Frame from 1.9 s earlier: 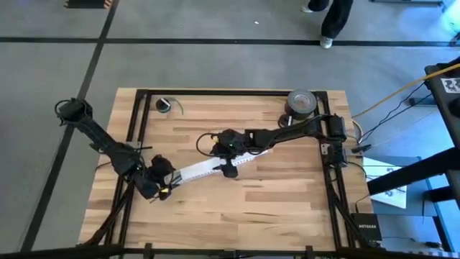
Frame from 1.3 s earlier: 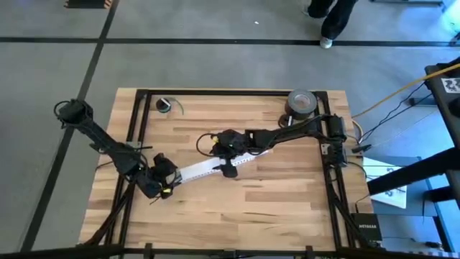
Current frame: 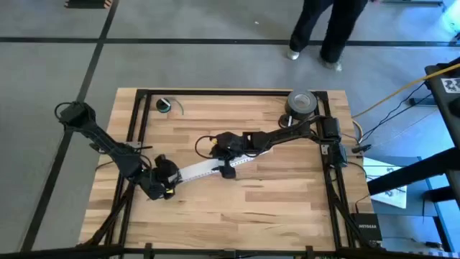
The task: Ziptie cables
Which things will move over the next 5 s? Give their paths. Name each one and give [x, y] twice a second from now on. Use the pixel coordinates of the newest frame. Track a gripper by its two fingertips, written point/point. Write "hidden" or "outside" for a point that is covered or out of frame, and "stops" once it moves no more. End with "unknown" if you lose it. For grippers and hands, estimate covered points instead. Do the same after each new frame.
right gripper: [226, 168]/[223, 156] [227, 168]/[224, 158] [228, 168]/[225, 158] [227, 169]/[224, 160] [224, 170]/[222, 161] [221, 171]/[218, 162] [219, 171]/[216, 161] [217, 170]/[213, 159] [212, 170]/[208, 158] [220, 167]/[216, 154] [227, 167]/[224, 156]

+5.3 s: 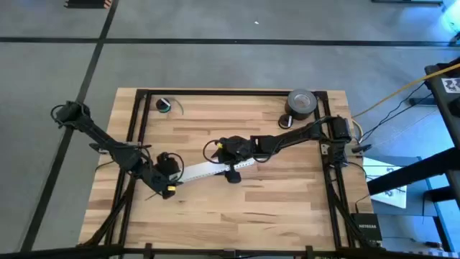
white slotted cable duct: [213, 166] [213, 167] [213, 169] [213, 170] [214, 171] [215, 173] [215, 175] [214, 173] [211, 167] stops
bundle of thin cables: [167, 184] [168, 186] [168, 188] [168, 190] [171, 194] [173, 198] [176, 201] [174, 199] [168, 192] stops
left gripper: [175, 184]/[172, 177] [174, 186]/[172, 179] [174, 187]/[171, 180] [173, 189]/[171, 182] [175, 191]/[172, 184] [177, 194]/[175, 188] [179, 198]/[177, 192] [178, 197]/[175, 191] [173, 193]/[170, 186] stops

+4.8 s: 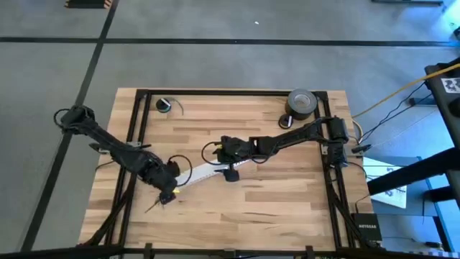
left gripper: [175, 190]/[172, 183] [172, 193]/[168, 185] [167, 192]/[163, 183] [164, 193]/[161, 184] [166, 192]/[164, 184] [169, 190]/[166, 183] stops
right gripper: [230, 168]/[227, 158] [231, 168]/[228, 158] [231, 168]/[229, 158] [231, 168]/[228, 158] [231, 168]/[228, 158] [230, 168]/[227, 158] [230, 168]/[226, 158] [229, 168]/[225, 157] [227, 164]/[223, 152] [225, 164]/[220, 152] [222, 168]/[217, 156]

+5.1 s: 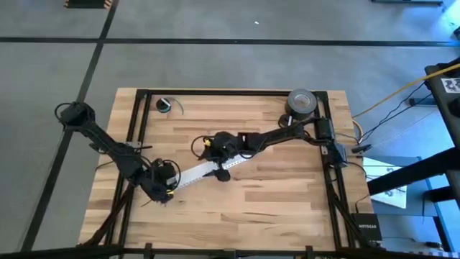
left gripper: [170, 189]/[167, 183] [171, 189]/[168, 183] [171, 189]/[168, 183] [171, 189]/[168, 183] [170, 190]/[167, 183] [170, 191]/[167, 184] [165, 194]/[162, 188] [171, 191]/[168, 184] [184, 184]/[180, 175] [176, 188]/[172, 179] [167, 192]/[163, 183]
right gripper: [221, 168]/[216, 157] [221, 169]/[216, 159] [220, 170]/[216, 160] [220, 170]/[216, 162] [220, 170]/[216, 162] [219, 170]/[216, 163] [213, 175]/[210, 167] [212, 175]/[208, 165] [228, 157]/[224, 145] [226, 158]/[222, 147] [225, 160]/[220, 148]

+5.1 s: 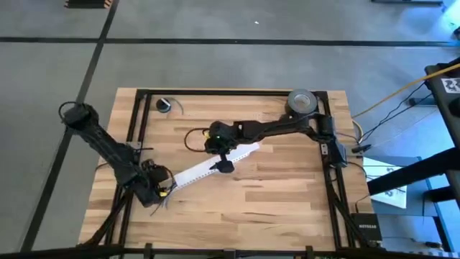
white slotted cable duct: [211, 167] [220, 162] [224, 160] [224, 160] [224, 160] [224, 160] [224, 160] [221, 162] [215, 166] [209, 170] [208, 171]
bundle of thin cables: [167, 193] [176, 187] [180, 185] [179, 185] [179, 185] [179, 185] [179, 185] [177, 187] [171, 190] [166, 192] [166, 192]
left gripper: [165, 193]/[162, 184] [175, 187]/[172, 180] [181, 185]/[178, 178] [183, 183]/[180, 177] [185, 182]/[182, 176] [185, 182]/[182, 176] [185, 182]/[182, 176] [183, 184]/[180, 177] [181, 185]/[178, 179] stops
right gripper: [224, 160]/[220, 148] [231, 156]/[227, 143] [237, 154]/[233, 142] [237, 158]/[233, 147] [236, 161]/[232, 151] [236, 161]/[232, 152] [236, 161]/[233, 153] [232, 163]/[229, 154] [223, 167]/[220, 159] [217, 171]/[214, 163] [216, 172]/[213, 163]

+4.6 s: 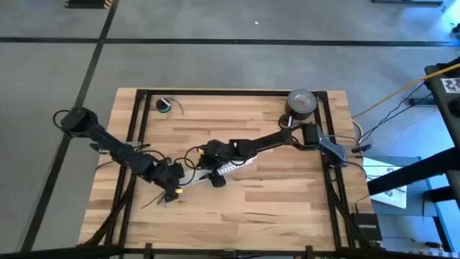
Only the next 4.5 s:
left gripper: [178, 188]/[175, 181] [180, 187]/[177, 181] [184, 183]/[181, 177] [172, 185]/[168, 176] [167, 186]/[165, 179] stops
right gripper: [216, 172]/[213, 163] [216, 172]/[213, 163] [215, 173]/[212, 163] [221, 160]/[216, 147] [224, 168]/[219, 156] [223, 168]/[219, 156] [223, 168]/[218, 155] [227, 172]/[224, 162] stops

